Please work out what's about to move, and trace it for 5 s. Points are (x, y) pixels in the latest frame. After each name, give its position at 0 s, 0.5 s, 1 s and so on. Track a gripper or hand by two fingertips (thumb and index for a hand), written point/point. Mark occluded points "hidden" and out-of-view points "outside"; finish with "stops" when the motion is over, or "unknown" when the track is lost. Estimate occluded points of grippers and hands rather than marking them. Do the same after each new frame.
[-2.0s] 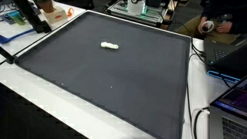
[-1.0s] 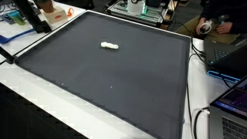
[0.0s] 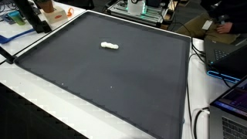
hand on the right: (218, 25)/(217, 29) (218, 25)/(217, 29) (219, 25)/(217, 29) (219, 26)/(217, 29) (218, 26)/(217, 29) (220, 21)/(218, 24) (219, 15)/(217, 20) (217, 16)/(215, 21) stops
gripper: outside outside outside outside outside outside outside/(118, 1) (99, 3)/(116, 5) (97, 19)/(113, 21) (98, 25)/(113, 29) (99, 26)/(114, 29)

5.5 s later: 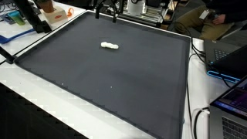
gripper: (98, 19)/(114, 23) (102, 22)/(118, 25) (100, 25)/(115, 28) (99, 30)/(114, 34) (97, 32)/(112, 35) (91, 31)/(104, 36) (93, 26)/(108, 31) (94, 23)/(110, 28) (94, 20)/(110, 26) (95, 15)/(111, 21) (95, 15)/(111, 21)

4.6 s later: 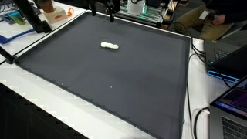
hand on the left: outside outside (197, 2)/(191, 6) outside (202, 2)/(196, 7) (202, 4)/(196, 9) (203, 1)/(199, 5) (203, 2)/(197, 7) (203, 3)/(197, 6) (200, 8)/(194, 13) (198, 12)/(192, 17)
gripper: (95, 16)/(111, 21) (94, 15)/(110, 20) (87, 13)/(103, 19) (84, 15)/(101, 21) (85, 22)/(101, 28) (86, 28)/(101, 34) (86, 29)/(101, 36) (87, 33)/(102, 39) (89, 32)/(104, 38) (89, 34)/(103, 41) (90, 40)/(104, 47)

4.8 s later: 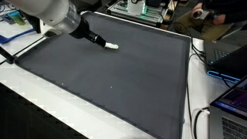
hand on the left: (199, 11)/(192, 17) (198, 13)/(191, 18) (197, 15)/(191, 20) (196, 16)/(190, 21) (202, 7)/(196, 11) outside outside outside outside outside outside
hand on the right: (215, 17)/(213, 21) (215, 17)/(213, 21) (215, 17)/(213, 21) (215, 17)/(213, 21) (215, 17)/(213, 21) (215, 17)/(213, 21) (215, 17)/(213, 21) (216, 15)/(213, 21) (224, 15)/(222, 20) (234, 14)/(232, 20) (239, 17)/(237, 23)
gripper: (89, 38)/(103, 45) (92, 41)/(106, 48) (94, 40)/(108, 47) (95, 41)/(109, 47) (96, 42)/(109, 49) (87, 37)/(101, 44) (83, 26)/(96, 34) (85, 17)/(99, 24) (86, 17)/(100, 24) (90, 19)/(104, 24) (93, 16)/(107, 19)

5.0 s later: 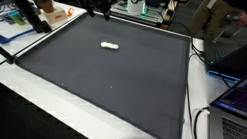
teal measuring scoop: hidden hidden hidden hidden hidden hidden hidden (146, 6) (151, 4) (148, 5) (151, 4)
hand on the right: (239, 17)/(237, 23) (239, 18)/(235, 25) (245, 21)/(242, 25) (233, 19)/(230, 25) outside outside outside (144, 6)/(137, 3) (148, 3)/(142, 2) (148, 4)/(140, 2) (150, 1)/(142, 1)
gripper: (93, 16)/(107, 19) (100, 15)/(114, 17) (96, 17)/(110, 20) (104, 10)/(118, 12) outside outside outside outside outside outside outside

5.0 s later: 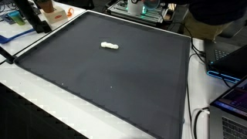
teal measuring scoop: (151, 4) (148, 5) (145, 6) (146, 5) (142, 5) (127, 9) (118, 12) (110, 16) (107, 21) (106, 26) (104, 31)
hand on the right: (150, 1)/(142, 1) (151, 4)/(143, 3) (161, 5)/(154, 2) outside outside (240, 18)/(239, 23) (238, 20)/(236, 24) (235, 21)/(233, 25) (234, 21)/(232, 26) stops
gripper: outside outside outside outside outside outside outside outside (99, 4)/(108, 2) (96, 10)/(105, 9) (97, 19)/(105, 17)

